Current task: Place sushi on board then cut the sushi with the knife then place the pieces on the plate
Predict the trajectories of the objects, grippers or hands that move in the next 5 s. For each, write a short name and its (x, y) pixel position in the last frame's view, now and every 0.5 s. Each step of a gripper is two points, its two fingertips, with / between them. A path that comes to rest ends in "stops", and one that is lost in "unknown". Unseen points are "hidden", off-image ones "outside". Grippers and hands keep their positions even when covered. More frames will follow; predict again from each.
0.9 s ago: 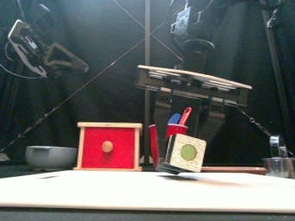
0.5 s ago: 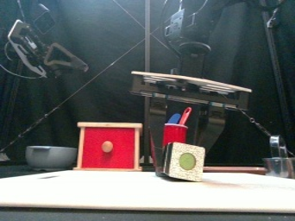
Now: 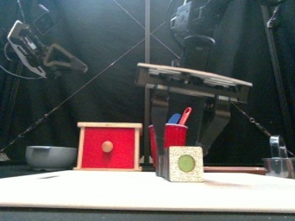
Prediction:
robot's left gripper: (88, 68)/(88, 68) (88, 67)/(88, 67) (89, 71)/(89, 71) (90, 73)/(90, 73) stops
robot's right gripper: (159, 141)/(199, 148) (169, 94)/(195, 104) (188, 86)/(202, 97) (195, 88)/(205, 99) (188, 96)/(195, 107) (178, 98)/(184, 111) (177, 104)/(183, 118) (178, 111)/(184, 125) (179, 114)/(184, 126) (180, 117)/(184, 126) (181, 119)/(184, 124)

